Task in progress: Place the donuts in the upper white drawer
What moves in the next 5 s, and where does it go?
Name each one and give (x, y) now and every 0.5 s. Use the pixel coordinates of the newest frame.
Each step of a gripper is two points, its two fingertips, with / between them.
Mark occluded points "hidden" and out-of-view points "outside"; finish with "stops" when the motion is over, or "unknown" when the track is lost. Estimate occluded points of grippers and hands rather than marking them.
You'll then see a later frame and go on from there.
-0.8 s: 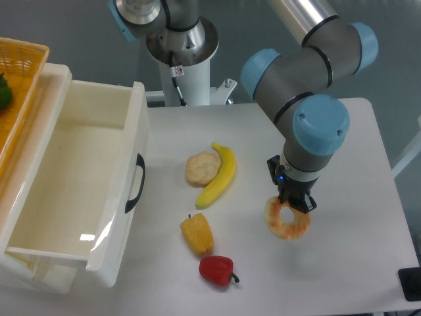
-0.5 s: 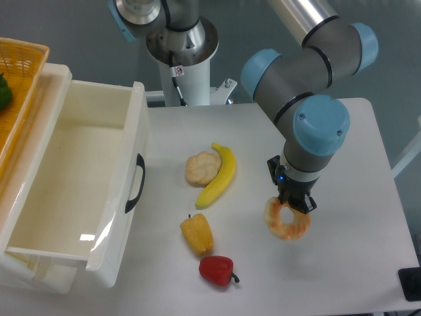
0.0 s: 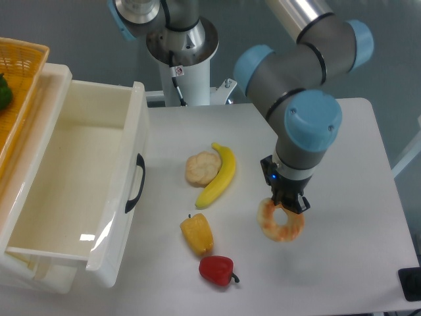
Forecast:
orange ring donut: (281, 220) (234, 211) (164, 195) (96, 176) (70, 168) (63, 166) stops
gripper: (279, 200)/(279, 200) (244, 189)/(244, 189) (160, 173)/(160, 173) (89, 155)/(89, 155) (72, 155)/(63, 141) (74, 160)/(59, 135) (106, 175)/(80, 148) (201, 179)/(161, 156) (271, 178)/(233, 156) (299, 188)/(266, 164) (314, 201)/(287, 175)

